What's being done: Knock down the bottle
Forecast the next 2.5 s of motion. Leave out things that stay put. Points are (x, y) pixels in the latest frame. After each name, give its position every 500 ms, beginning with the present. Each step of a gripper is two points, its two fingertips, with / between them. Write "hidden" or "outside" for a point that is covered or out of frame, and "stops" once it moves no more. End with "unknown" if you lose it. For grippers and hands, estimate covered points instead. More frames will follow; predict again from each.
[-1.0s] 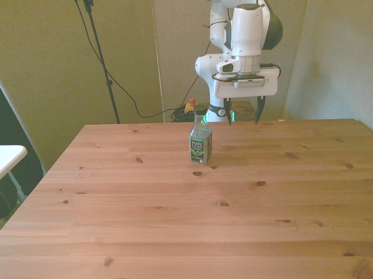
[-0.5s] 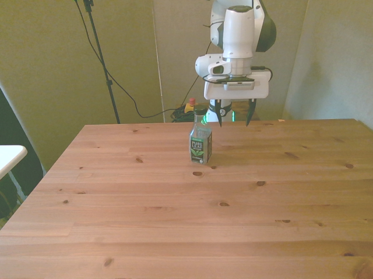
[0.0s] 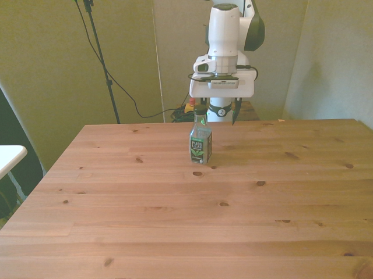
clear Pure Leaf bottle: (200, 141) (200, 141) (200, 141) (199, 146) (196, 154) (195, 159)
robot gripper: (206, 125)/(233, 125) (206, 120)/(225, 120) (207, 115)/(218, 115) (201, 122)/(208, 122) (194, 132)/(198, 132) (188, 140)/(191, 140)

